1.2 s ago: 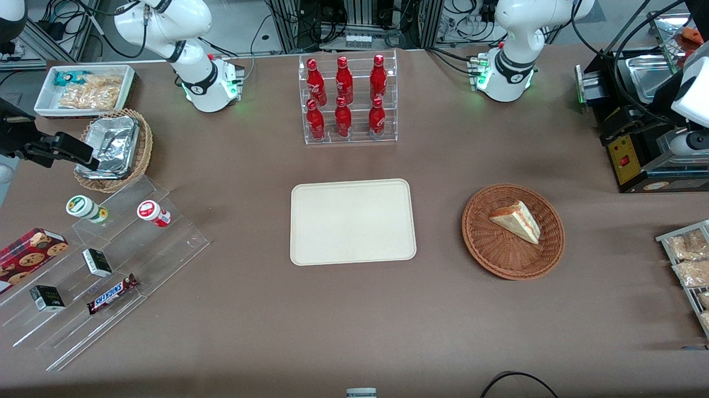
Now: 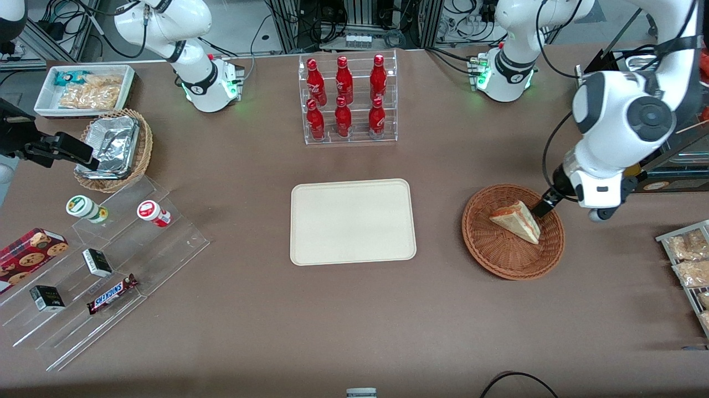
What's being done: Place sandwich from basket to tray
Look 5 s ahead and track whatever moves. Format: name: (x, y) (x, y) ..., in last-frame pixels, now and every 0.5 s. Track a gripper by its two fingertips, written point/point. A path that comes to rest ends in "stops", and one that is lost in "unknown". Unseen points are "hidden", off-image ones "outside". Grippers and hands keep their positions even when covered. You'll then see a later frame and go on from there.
wrapped triangular sandwich: (517, 221) (517, 221) (517, 221) (517, 221) (519, 223) (527, 202) (456, 205) (378, 210) (350, 215) stops
gripper: (535, 212)/(555, 188) (524, 213)/(534, 186) (514, 224)/(524, 197) (511, 229)/(520, 204) (514, 224)/(517, 214) (528, 196)/(531, 190) (415, 186)/(421, 182) (350, 191)/(355, 190) (351, 203)/(355, 203) (344, 208)/(351, 207) (330, 207)/(358, 203)

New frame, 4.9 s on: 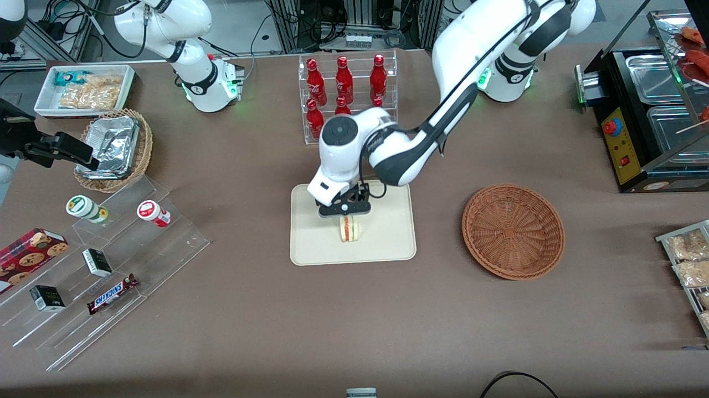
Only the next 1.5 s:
gripper: (329, 208)/(355, 205) (393, 205)/(427, 189) (502, 174)/(538, 156) (574, 134)/(617, 124)

